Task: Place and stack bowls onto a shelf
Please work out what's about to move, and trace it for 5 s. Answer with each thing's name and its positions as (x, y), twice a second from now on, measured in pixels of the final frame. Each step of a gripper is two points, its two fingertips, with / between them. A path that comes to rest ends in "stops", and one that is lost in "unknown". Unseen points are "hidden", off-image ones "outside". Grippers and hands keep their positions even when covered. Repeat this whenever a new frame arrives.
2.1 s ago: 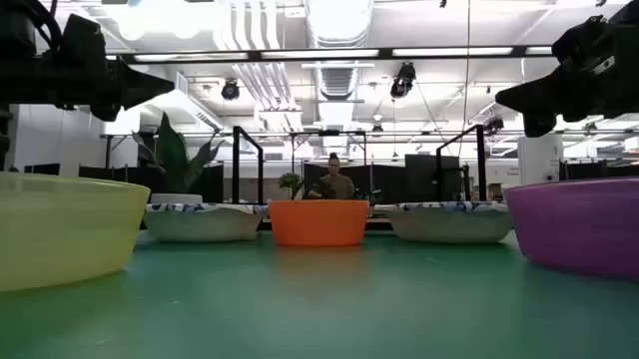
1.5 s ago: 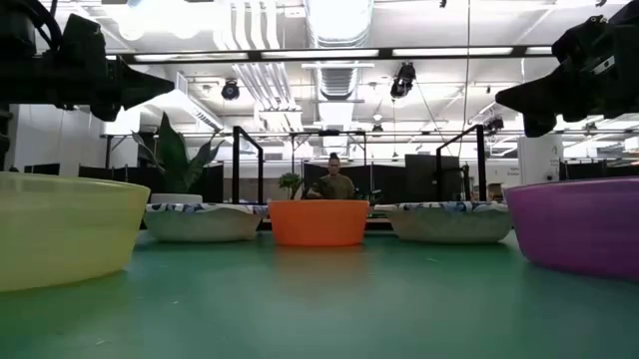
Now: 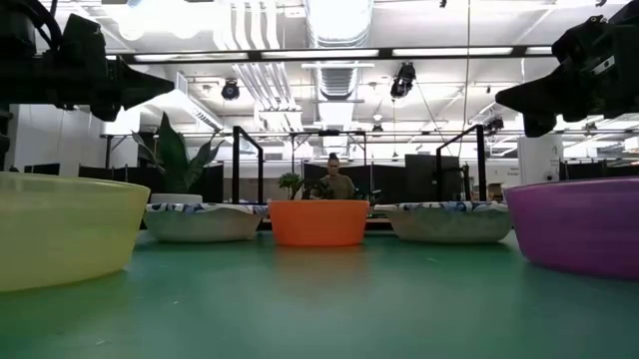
patterned paper bowl: (448, 221) (448, 221) (448, 221) (448, 221) (448, 221) (448, 221) (448, 221) (448, 222) (447, 222) (446, 222) (438, 204)
robot's left gripper: (170, 86)/(170, 86) (170, 86)/(170, 86) (169, 76)/(169, 76) (169, 72)/(169, 72) (154, 12)/(154, 12) (172, 15)/(172, 15) (186, 25)/(186, 25) (185, 30)/(185, 30) (172, 18)/(172, 18) stops
robot's right gripper: (497, 117)/(497, 117) (496, 113)/(496, 113) (484, 57)/(484, 57) (433, 29)/(433, 29) (383, 34)/(383, 34) (387, 81)/(387, 81) (418, 125)/(418, 125) (406, 124)/(406, 124) (388, 124)/(389, 125) (427, 201)/(426, 200) (432, 227)/(432, 226)

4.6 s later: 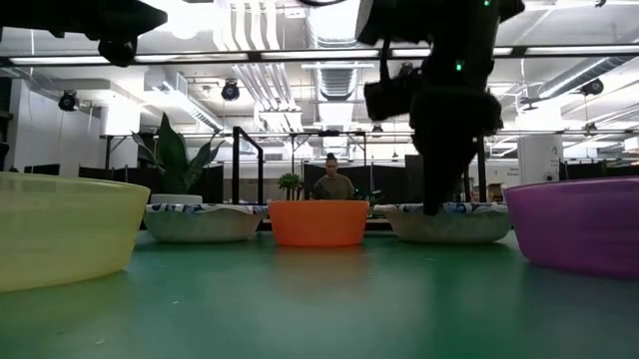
patterned paper bowl: (446, 222) (436, 199) (395, 145) (384, 148) (394, 177) (398, 189) stops
robot's left gripper: (167, 17)/(167, 17) (167, 19)/(167, 19) (167, 19)/(167, 19) (167, 20)/(167, 20) (167, 20)/(167, 20) (167, 20)/(167, 20) (178, 28)/(178, 28) (219, 35)/(219, 35) (279, 69)/(279, 69) (318, 118)/(318, 118) (315, 147)/(317, 142)
robot's right gripper: (430, 215)/(430, 212) (432, 216)/(432, 215) (370, 101)/(370, 101) (379, 145)/(379, 145) (383, 174)/(384, 173) (394, 173)/(398, 168) (400, 142)/(403, 144) (403, 63)/(398, 73) (441, 12)/(423, 29) (465, 3)/(445, 19) (470, 2)/(450, 17)

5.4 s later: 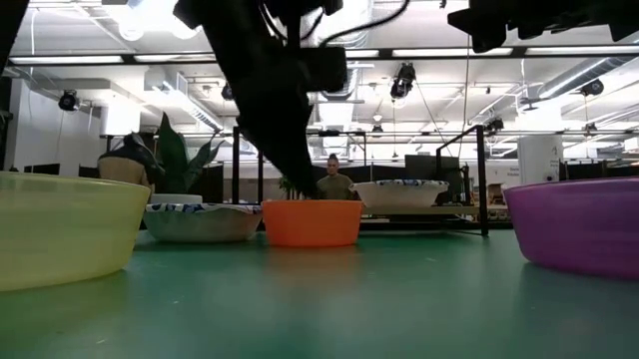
orange plastic bowl: (312, 223) (310, 223) (348, 155) (332, 166) (315, 177) (299, 187) (299, 192) stops
robot's left gripper: (310, 195)/(313, 194) (310, 227)/(311, 228) (350, 136)/(350, 136) (326, 160)/(326, 160) (308, 169)/(308, 169) (308, 182)/(308, 182) (309, 185)/(310, 186) (295, 143)/(297, 142) (303, 49)/(301, 40) (253, 56)/(249, 47) (240, 85)/(237, 79)
robot's right gripper: (470, 3)/(450, 16) (470, 3)/(449, 16) (464, 9)/(447, 20) (464, 10)/(446, 20) (464, 10)/(446, 20) (464, 10)/(446, 20) (464, 9)/(446, 20) (463, 4)/(445, 17) (451, 12)/(437, 30) (423, 60)/(420, 82) (521, 153)/(541, 155)

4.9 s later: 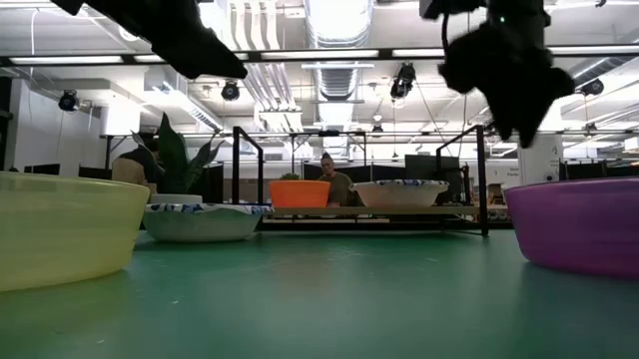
patterned paper bowl: hidden hidden hidden (585, 189) (507, 142) (400, 92) (383, 129) (391, 163) (395, 181) (397, 188) (397, 188)
robot's left gripper: (244, 72)/(240, 66) (232, 100)/(228, 94) (226, 104)/(222, 98) (226, 103)/(222, 97) (229, 99)/(226, 92) (231, 97)/(227, 90) (231, 97)/(227, 90) (231, 97)/(227, 91) (231, 97)/(227, 90) (230, 98)/(227, 90) (232, 74)/(229, 61)
robot's right gripper: (508, 142)/(525, 148) (538, 178)/(566, 176) (559, 219)/(583, 210) (570, 202)/(572, 201) (485, 99)/(485, 99) (375, 41)/(375, 41) (387, 126)/(387, 126) (393, 150)/(393, 149) (395, 153)/(395, 150) (371, 108)/(371, 110) (414, 65)/(409, 73)

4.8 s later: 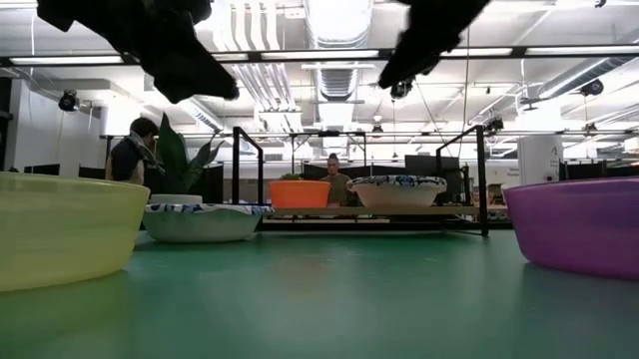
yellow plastic bowl: (66, 230) (66, 230) (66, 230) (66, 230) (68, 230) (76, 228) (239, 24) (308, 92) (306, 134) (305, 162) (302, 172)
robot's left gripper: (234, 90)/(231, 81) (216, 53)/(209, 31) (92, 163)/(72, 149) (92, 173)/(74, 162) (97, 212)/(82, 208) (106, 191)/(106, 191) (260, 36)/(260, 36) (297, 85)/(297, 85) (293, 139)/(293, 139) (295, 149)/(295, 149) (294, 150)/(295, 150)
robot's right gripper: (383, 79)/(381, 85) (424, 42)/(417, 49) (434, 8)/(426, 14) (438, 4)/(430, 10) (437, 4)/(431, 10) (437, 5)/(431, 10) (437, 5)/(431, 11) (438, 8)/(431, 13) (438, 12)/(431, 17) stops

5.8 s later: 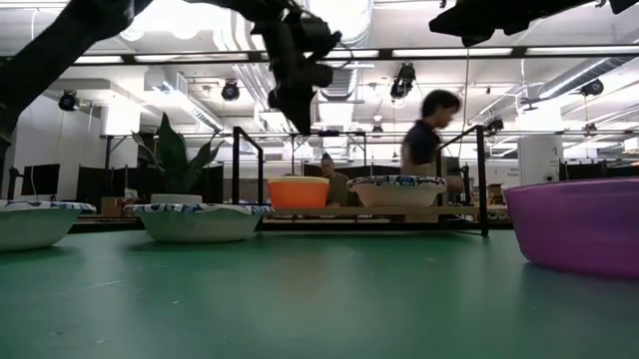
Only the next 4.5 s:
patterned paper bowl: (201, 221) (201, 221) (201, 221) (201, 221) (201, 221) (201, 221) (204, 214) (229, 170) (317, 101) (381, 139)
robot's left gripper: (306, 134)/(308, 133) (298, 88)/(299, 85) (262, 21)/(260, 14) (216, 25)/(215, 20) (192, 35)/(191, 30) (190, 34)/(189, 29) (191, 32)/(190, 26) (193, 32)/(192, 27) (196, 34)/(195, 28) (200, 37)/(199, 31)
robot's right gripper: (438, 20)/(432, 24) (438, 22)/(432, 26) (410, 45)/(408, 48) (334, 67)/(334, 69) (259, 112)/(259, 114) (228, 174)/(229, 174) (228, 219)/(228, 217) (254, 163)/(254, 163) (335, 67)/(335, 67) (386, 128)/(386, 128)

